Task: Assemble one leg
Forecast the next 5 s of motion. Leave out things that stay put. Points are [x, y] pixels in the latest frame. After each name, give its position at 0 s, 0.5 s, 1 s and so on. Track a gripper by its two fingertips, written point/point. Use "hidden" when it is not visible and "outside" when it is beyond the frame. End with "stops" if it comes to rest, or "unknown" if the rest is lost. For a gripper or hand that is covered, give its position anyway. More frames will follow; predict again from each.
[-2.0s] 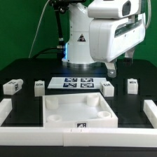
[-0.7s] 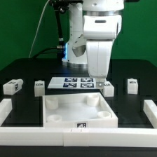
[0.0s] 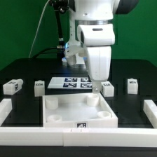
white square tabletop: [78, 112] [78, 112] [78, 112] [78, 111] [77, 111] [77, 111] [86, 111] [109, 113] [113, 114] stops
gripper: [95, 91]/[92, 82] [80, 95]/[76, 87] [81, 100]/[77, 91] [80, 105]/[77, 96] [79, 101]/[78, 100] [79, 101]/[78, 100] [92, 101]/[92, 101] [112, 104]/[112, 103] [115, 105]/[115, 104] [116, 108]/[114, 101] [116, 108]/[113, 98]

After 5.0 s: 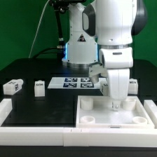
white table leg with tags: [132, 86] [132, 86] [132, 86] [132, 86] [132, 86] [132, 86] [132, 86] [132, 86] [132, 86] [132, 86] [132, 82]
gripper: [116, 108]/[113, 98] [115, 92]/[115, 85] [109, 92]/[119, 85] [112, 86]/[133, 83] [125, 83]/[147, 83] [121, 82]/[143, 82] [122, 81]/[143, 81] [122, 84]/[142, 84] [122, 85]/[141, 86] [127, 85]/[136, 86] [127, 79]/[136, 79]

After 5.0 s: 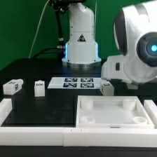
white table leg with tags: [132, 82] [132, 71] [132, 71] [135, 65] [136, 67] [138, 73] [139, 79] [140, 86] [141, 91] [141, 96] [143, 99]
gripper: [127, 79]/[136, 79] [128, 69]/[138, 70] [126, 71]/[136, 71] [128, 64]/[139, 63] [130, 67]/[140, 65] [131, 72]/[142, 71] [128, 78]/[139, 77] [132, 87]/[144, 86] [132, 89]/[144, 88] [132, 95]/[144, 94] [134, 99]/[146, 98]

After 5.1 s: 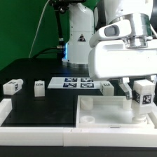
white table leg with tags: [143, 100] [145, 100] [141, 98] [142, 102] [141, 104] [140, 104] [139, 104] [139, 104] [139, 104] [139, 104] [138, 104]
gripper: [134, 99]/[147, 98] [137, 100]/[149, 99] [132, 98]/[144, 97] [134, 101]/[146, 100] [133, 105]/[145, 103] [126, 105]/[150, 103] [123, 104]/[151, 101] [125, 95]/[153, 92] [129, 97]/[156, 92] [124, 100]/[153, 95] [132, 101]/[145, 99]

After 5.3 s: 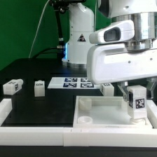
white square tabletop: [111, 115] [115, 115] [119, 115] stops
white table leg with tags: [137, 104] [141, 105] [146, 105] [146, 106] [146, 106] [146, 106] [147, 106] [147, 106] [147, 107] [148, 107] [148, 107]
gripper: [132, 101]/[145, 99] [134, 101]/[148, 101] [139, 100]/[150, 102] [137, 100]/[152, 103] [135, 101]/outside [133, 103]/outside [138, 103]/outside [140, 103]/[155, 102] [142, 102]/[153, 105] [141, 101]/[155, 107] [139, 100]/outside

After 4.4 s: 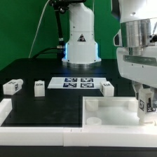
gripper: [143, 101]/[153, 106] [141, 100]/outside [131, 103]/outside [132, 104]/outside [140, 103]/[154, 102] [141, 102]/[155, 104] [142, 102]/[150, 106] [139, 100]/outside [132, 103]/outside [129, 105]/outside [135, 105]/[151, 103]

